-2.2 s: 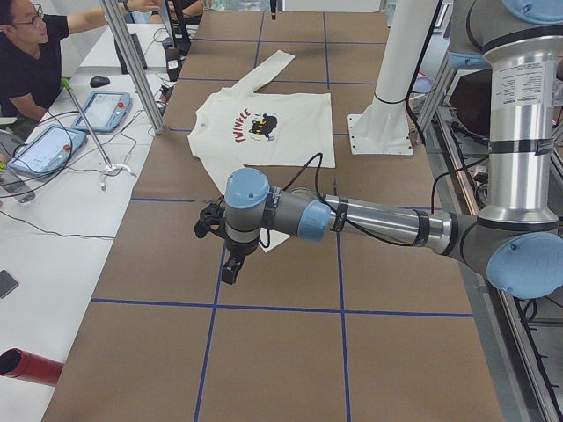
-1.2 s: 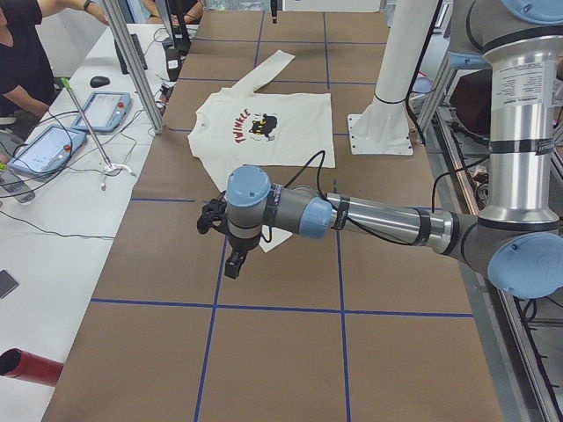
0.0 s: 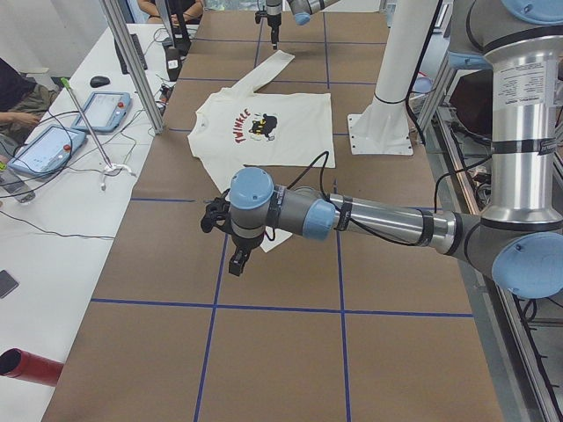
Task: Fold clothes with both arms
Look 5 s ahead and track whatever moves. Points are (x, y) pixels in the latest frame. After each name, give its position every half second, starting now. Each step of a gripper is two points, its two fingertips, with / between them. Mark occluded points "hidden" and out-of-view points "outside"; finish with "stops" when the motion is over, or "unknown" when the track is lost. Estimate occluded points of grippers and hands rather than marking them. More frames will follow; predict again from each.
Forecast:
robot's left gripper: (239, 270)/(253, 242) (239, 268)/(254, 240) (241, 269)/(255, 241) (242, 269)/(256, 241) (242, 269)/(256, 241) (242, 269)/(256, 241) (242, 267)/(256, 240) (241, 266)/(255, 239) (241, 264)/(256, 237) (245, 253)/(259, 226) (259, 251)/(264, 225)
robot's right gripper: (277, 50)/(278, 43) (278, 52)/(280, 46) (278, 53)/(281, 46) (279, 54)/(281, 48) (280, 54)/(281, 51) (281, 53)/(281, 53) (271, 60)/(271, 60) (249, 96)/(249, 96) (247, 144)/(247, 144) (254, 158)/(256, 157) (251, 119)/(261, 117)

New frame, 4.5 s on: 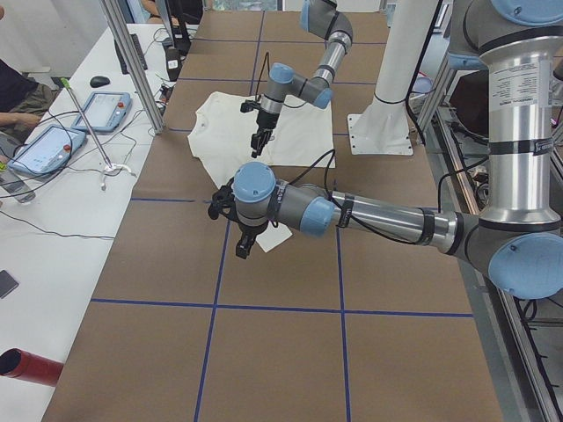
robot's left gripper: (246, 252)/(259, 225) (260, 252)/(264, 226) (267, 256)/(267, 234) (267, 255)/(267, 235) (264, 257)/(264, 238) (266, 256)/(267, 238) (268, 251)/(269, 241) (272, 225)/(272, 224) (262, 146)/(262, 145) (257, 93)/(257, 92) (271, 84)/(271, 83)
robot's right gripper: (254, 157)/(257, 156) (250, 114)/(261, 112) (245, 79)/(256, 78) (246, 75)/(257, 73) (246, 75)/(257, 74) (247, 75)/(257, 74) (247, 75)/(257, 73) (248, 74)/(258, 73) (249, 62)/(258, 60) (254, 40)/(260, 38) (255, 37)/(261, 35)

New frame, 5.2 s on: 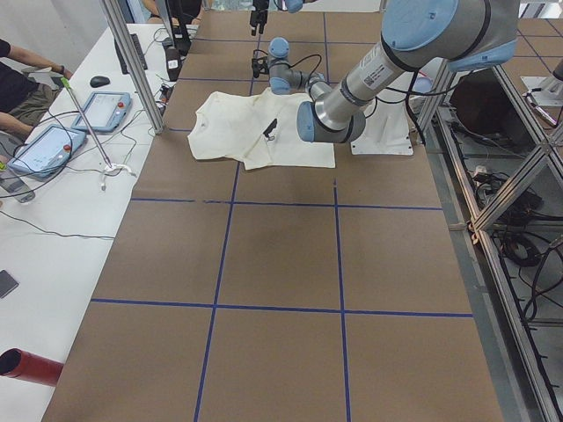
robot's left gripper: (272, 84)/(272, 82) (283, 88)/(279, 72) (286, 108)/(284, 90) (283, 116)/(280, 98) (282, 119)/(279, 101) (282, 121)/(280, 103) (282, 122)/(280, 105) (282, 125)/(279, 108) (302, 137)/(296, 121) (334, 159)/(326, 147) (340, 166)/(333, 156)
robot's right gripper: (255, 37)/(261, 35) (260, 53)/(268, 50) (292, 84)/(301, 80) (313, 95)/(321, 90) (325, 99)/(333, 92) (326, 99)/(334, 93) (326, 98)/(330, 95) (327, 96)/(327, 96) (328, 91)/(328, 90) stops

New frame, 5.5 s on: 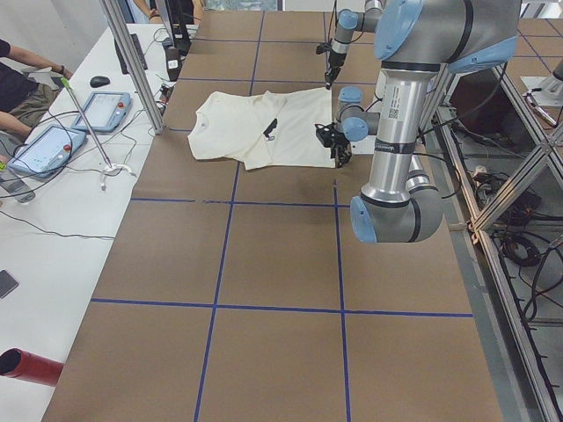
robot's left gripper: (339, 167)/(333, 158) (338, 168)/(332, 159) (337, 168)/(332, 160) (336, 167)/(332, 161) (335, 166)/(333, 163) (334, 164)/(334, 164) (338, 152)/(338, 151) (346, 139)/(346, 139) (332, 124)/(332, 124) (290, 126)/(290, 126) (251, 135)/(251, 135)
robot's right gripper: (328, 90)/(329, 90) (328, 90)/(329, 90) (329, 90)/(329, 89) (329, 89)/(329, 89) (329, 89)/(329, 89) (329, 88)/(329, 88) (332, 85)/(332, 85) (342, 82)/(343, 82) (332, 76)/(332, 76) (298, 79)/(298, 79) (260, 78)/(261, 78)

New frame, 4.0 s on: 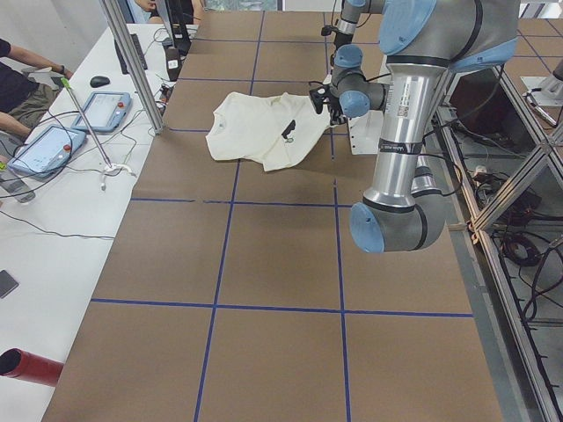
cream long-sleeve shirt: (271, 127) (263, 127) (254, 127) (248, 128) stops
robot's left gripper: (332, 124)/(332, 124) (290, 126)/(290, 126) (252, 135)/(251, 135) (226, 147)/(226, 147) (218, 153)/(218, 153) (216, 158)/(216, 156) (223, 156)/(221, 147) (232, 154)/(230, 143) (233, 155)/(231, 144) (234, 158)/(232, 147) (234, 160)/(232, 149)
robot's right gripper: (332, 76)/(333, 76) (299, 79)/(299, 79) (261, 78)/(261, 78) (239, 83)/(239, 83) (235, 86)/(235, 86) (233, 88)/(234, 87) (237, 88)/(242, 85) (262, 89)/(268, 86) (281, 93)/(289, 90) (282, 96)/(289, 93) (278, 95)/(285, 93)

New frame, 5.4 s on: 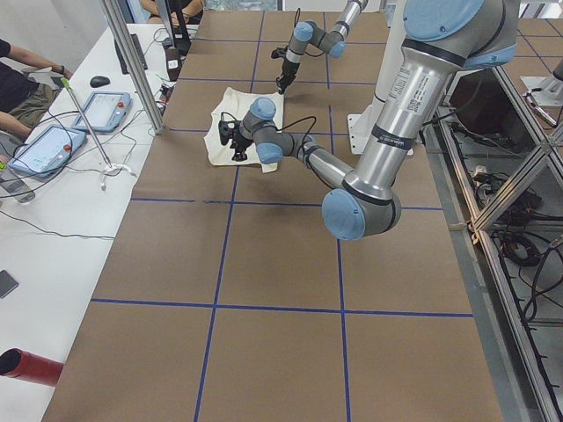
cream long-sleeve shirt: (245, 128) (258, 122) (275, 117) (298, 113) (299, 113) (299, 113) (296, 115) (293, 118) (273, 128) (265, 132) (262, 134)
robot's left gripper: (234, 159)/(232, 149) (234, 157)/(232, 146) (242, 147)/(240, 136) (266, 137)/(261, 125) (285, 146)/(279, 135) (290, 153)/(284, 143) (294, 152)/(291, 148) (279, 150)/(279, 149) (232, 145)/(232, 145) (214, 141)/(212, 133) (239, 142)/(238, 133)
robot's right gripper: (280, 95)/(282, 94) (291, 88)/(291, 88) (330, 86)/(330, 86) (356, 88)/(359, 85) (329, 81)/(338, 77) (308, 76)/(320, 73) (307, 76)/(319, 74) (307, 77)/(318, 74) (304, 79)/(316, 76) (300, 84)/(311, 82) (296, 102)/(303, 97)

